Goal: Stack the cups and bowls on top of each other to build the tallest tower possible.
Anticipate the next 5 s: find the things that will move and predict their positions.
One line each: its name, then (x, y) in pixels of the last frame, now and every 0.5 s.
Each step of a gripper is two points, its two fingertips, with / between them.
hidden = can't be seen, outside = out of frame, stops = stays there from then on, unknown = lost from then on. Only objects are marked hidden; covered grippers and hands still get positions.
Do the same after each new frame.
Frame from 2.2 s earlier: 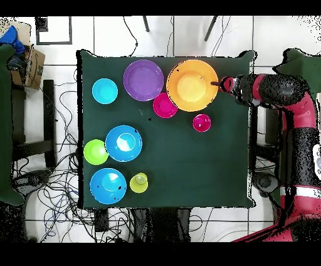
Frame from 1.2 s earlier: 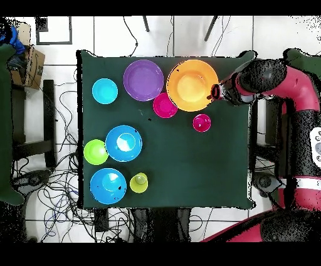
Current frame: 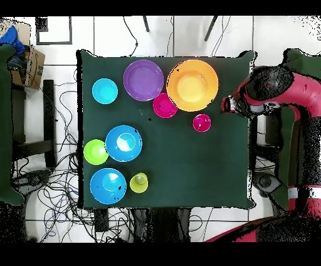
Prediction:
gripper: (223, 113)/(233, 112) (213, 119)/(222, 118) (204, 135)/(214, 133) (215, 145)/(225, 143) (225, 135)/(236, 133) (218, 122)/(230, 121) (205, 125)/(216, 124) (202, 124)/(212, 124) (198, 128)/(208, 129) (201, 133)/(210, 136) (211, 136)/(220, 140)

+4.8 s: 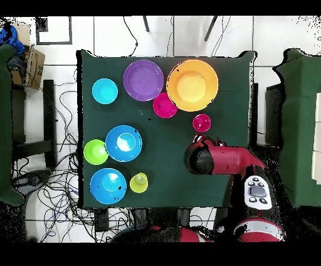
gripper: (206, 136)/(216, 139) (215, 133)/(224, 138) (218, 125)/(227, 131) (213, 116)/(222, 123) (209, 110)/(217, 117) (206, 116)/(214, 123) (203, 121)/(210, 127) (201, 121)/(209, 127) (200, 122)/(208, 127) (201, 121)/(209, 126) (203, 119)/(211, 125)

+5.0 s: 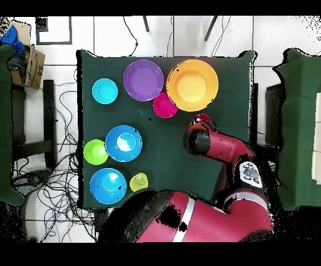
small pink cup: (202, 122) (203, 117) (203, 115) (202, 116) (202, 118) (202, 118) (201, 118) (200, 118) (202, 107) (206, 94) (208, 81)
gripper: (203, 119)/(211, 125) (210, 119)/(210, 119) (211, 118)/(211, 118) (210, 121)/(210, 121) (210, 123)/(210, 123) (211, 123)/(211, 123) (211, 124)/(211, 124) (210, 123)/(210, 123) (213, 109)/(213, 109) (217, 96)/(217, 96) (218, 84)/(218, 84)

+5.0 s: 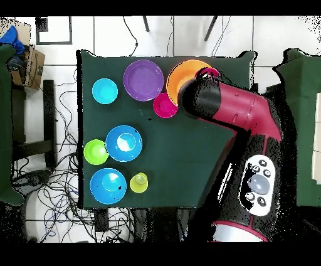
small pink cup: (208, 80) (204, 74) (201, 79) (199, 80) (199, 76) (200, 73) (199, 75) (197, 78) (193, 80) (190, 83) (189, 82)
gripper: (219, 85)/(219, 85) (214, 79)/(214, 79) (210, 84)/(210, 84) (207, 86)/(207, 86) (208, 82)/(208, 82) (208, 78)/(208, 78) (208, 78)/(208, 78) (205, 83)/(205, 83) (200, 86)/(200, 86) (197, 88)/(197, 88) (196, 89)/(196, 89)

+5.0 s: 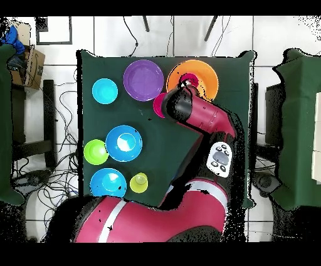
gripper: (196, 88)/(197, 88) (197, 81)/(202, 89) (199, 78)/(205, 87) (199, 72)/(205, 81) (198, 70)/(203, 79) (188, 71)/(194, 80) (171, 76)/(178, 85) (160, 76)/(167, 85) (159, 80)/(166, 89) (155, 97)/(158, 106) (164, 105)/(166, 115)

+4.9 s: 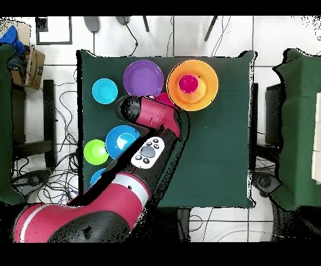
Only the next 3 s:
gripper: (159, 104)/(161, 113) (175, 103)/(176, 113) (189, 99)/(189, 111) (184, 118)/(191, 128) (178, 122)/(189, 126) (174, 117)/(185, 120) (174, 112)/(185, 115)

